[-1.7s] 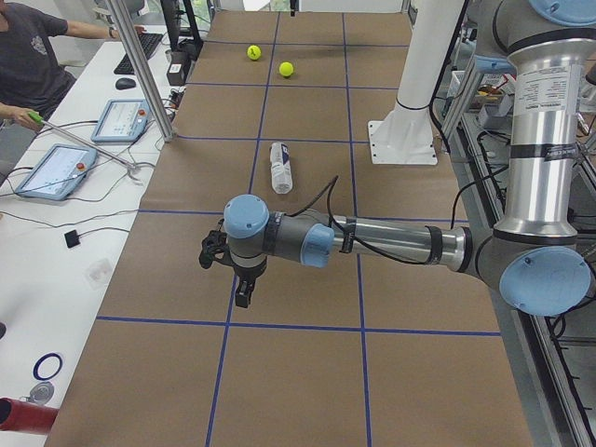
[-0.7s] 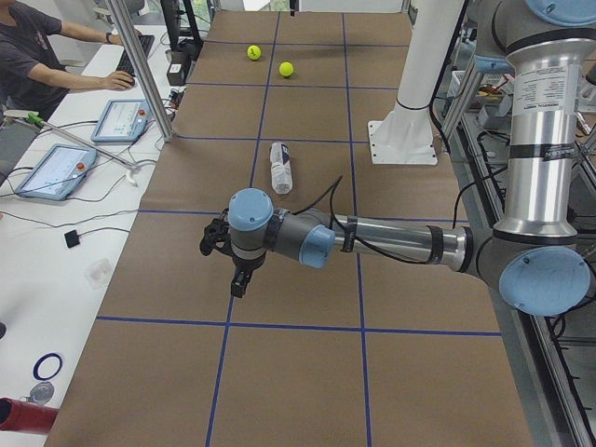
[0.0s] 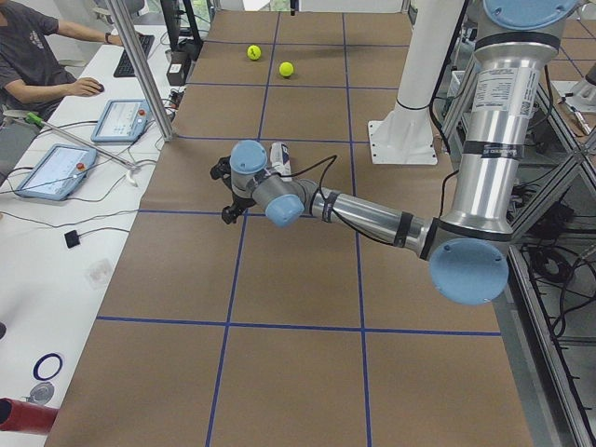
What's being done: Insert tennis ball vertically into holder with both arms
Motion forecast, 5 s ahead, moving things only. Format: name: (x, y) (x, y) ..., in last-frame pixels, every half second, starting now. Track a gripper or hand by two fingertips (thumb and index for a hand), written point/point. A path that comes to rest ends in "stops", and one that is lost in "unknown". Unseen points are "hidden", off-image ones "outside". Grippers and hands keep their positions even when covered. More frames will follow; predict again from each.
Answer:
hand on the right: (131, 46)/(141, 42) (133, 47)/(142, 43) (134, 48)/(144, 44) (135, 49)/(146, 46) (132, 51)/(142, 48) (131, 51)/(141, 49) (131, 51)/(140, 49) (123, 58)/(134, 54) (116, 65)/(126, 60) (116, 65)/(126, 60) (109, 65)/(118, 61)
robot's left gripper: (234, 222)/(256, 205) (249, 168)/(271, 159) (266, 144)/(288, 139) (269, 130)/(290, 132) (268, 133)/(289, 136) (269, 139)/(289, 140) (269, 143)/(290, 143) (269, 150)/(290, 150) stops

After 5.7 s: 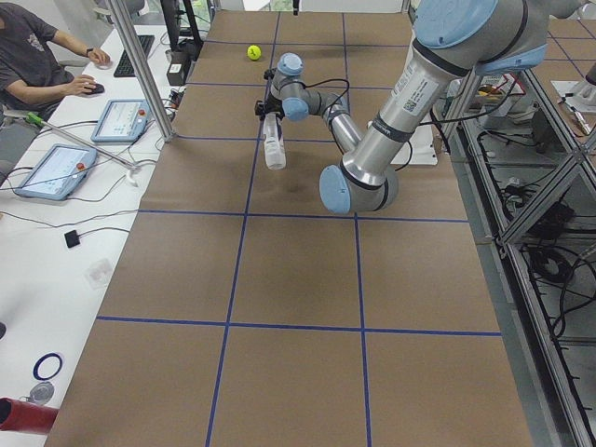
clear tennis ball can: (274, 142) (269, 122) (265, 104) (269, 107) (273, 111) stops
hand on the right: (99, 65)/(106, 64) (87, 72)/(93, 71) (75, 79)/(81, 78) stops
robot's left gripper: (261, 117)/(279, 118) (255, 89)/(272, 87) (249, 77)/(265, 71) (256, 91)/(271, 83) (261, 96)/(276, 87) (263, 97)/(278, 89) stops
robot's right gripper: (297, 16)/(298, 9) (296, 16)/(297, 8) (294, 15)/(295, 8) (294, 21)/(294, 15) (294, 32)/(295, 25) (292, 42)/(293, 35) (291, 53)/(292, 45) (288, 62)/(289, 53) (288, 69)/(289, 59) (289, 73)/(289, 63) (287, 75)/(287, 67)

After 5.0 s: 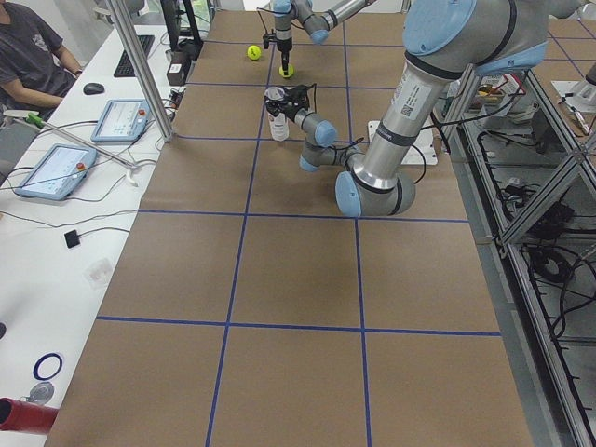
yellow tennis ball: (286, 71) (283, 70) (280, 68) (277, 66) (276, 68) (279, 75) (281, 81) (283, 86) (284, 92) (286, 110) (289, 128)
robot's left gripper: (266, 97)/(281, 89) (267, 101)/(282, 93) (269, 101)/(284, 93) (273, 101)/(288, 93) (275, 101)/(290, 93) stops
robot's right gripper: (287, 75)/(288, 66) (286, 74)/(287, 67) (279, 72)/(281, 66) (275, 70)/(279, 65) (273, 71)/(279, 68) (273, 79)/(281, 77) (279, 88)/(286, 85) (281, 89)/(288, 86) (281, 90)/(288, 86) (280, 89)/(290, 84) (281, 72)/(290, 68)

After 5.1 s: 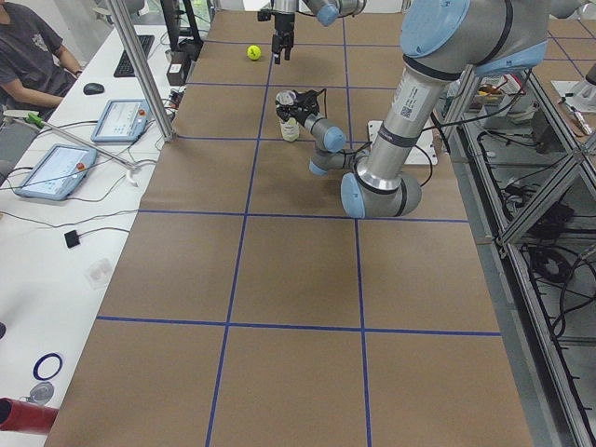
yellow tennis ball: (253, 52) (253, 52) (253, 52) (253, 52) (253, 52) (254, 53) (254, 53) (256, 52) (262, 51) (271, 59) (282, 70)
robot's right gripper: (279, 65)/(287, 61) (268, 48)/(274, 42) (260, 41)/(264, 33) (252, 42)/(257, 33) (250, 50)/(254, 40) (250, 56)/(255, 47) (252, 58)/(257, 50) (250, 56)/(253, 50) (253, 52)/(260, 48) (272, 67)/(281, 64) (280, 78)/(289, 75)

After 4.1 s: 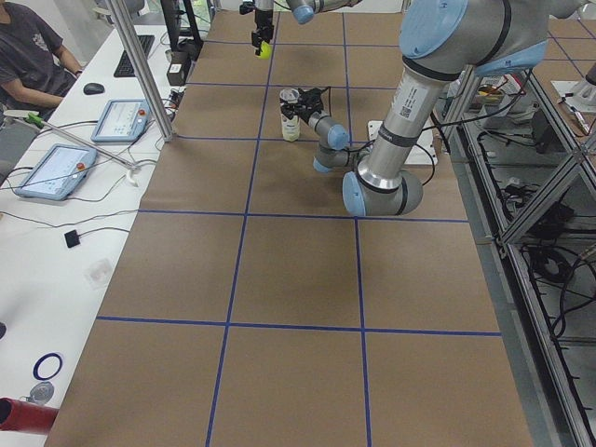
yellow tennis ball: (264, 50) (274, 62) (285, 74) (290, 86) (290, 99) (290, 112) (290, 118) stops
robot's left gripper: (281, 99)/(298, 90) (282, 99)/(298, 89) (281, 98)/(297, 89) (281, 98)/(297, 89) (281, 98)/(297, 89) (281, 98)/(297, 89) (281, 97)/(298, 87) (283, 93)/(302, 82) (272, 116)/(290, 104) (238, 143)/(252, 128) (210, 171)/(223, 158)
robot's right gripper: (260, 56)/(267, 52) (275, 70)/(284, 68) (283, 81)/(291, 78) (286, 87)/(295, 84) (287, 89)/(296, 86) (285, 84)/(296, 80) (277, 67)/(288, 63) (276, 57)/(284, 51) (277, 46)/(282, 37) (275, 37)/(279, 26) (274, 31)/(277, 20)

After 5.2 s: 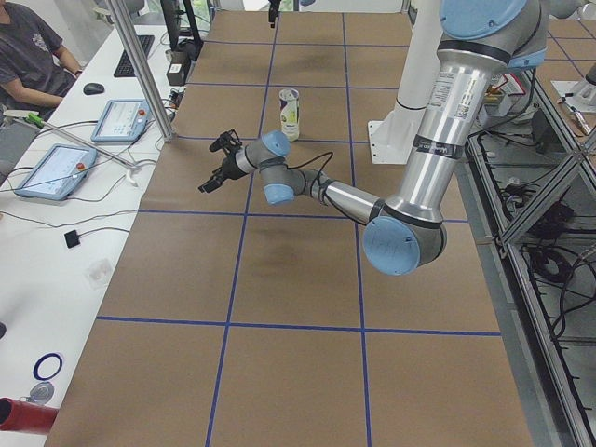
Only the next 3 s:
robot's left gripper: (201, 191)/(214, 177) (202, 219)/(215, 203) (207, 246)/(219, 223) (248, 281)/(253, 250) (248, 284)/(253, 253) (248, 279)/(253, 248) (258, 268)/(263, 237)
robot's right gripper: (274, 28)/(277, 17) (278, 19)/(280, 10) (281, 14)/(281, 7) (282, 14)/(282, 7) stops

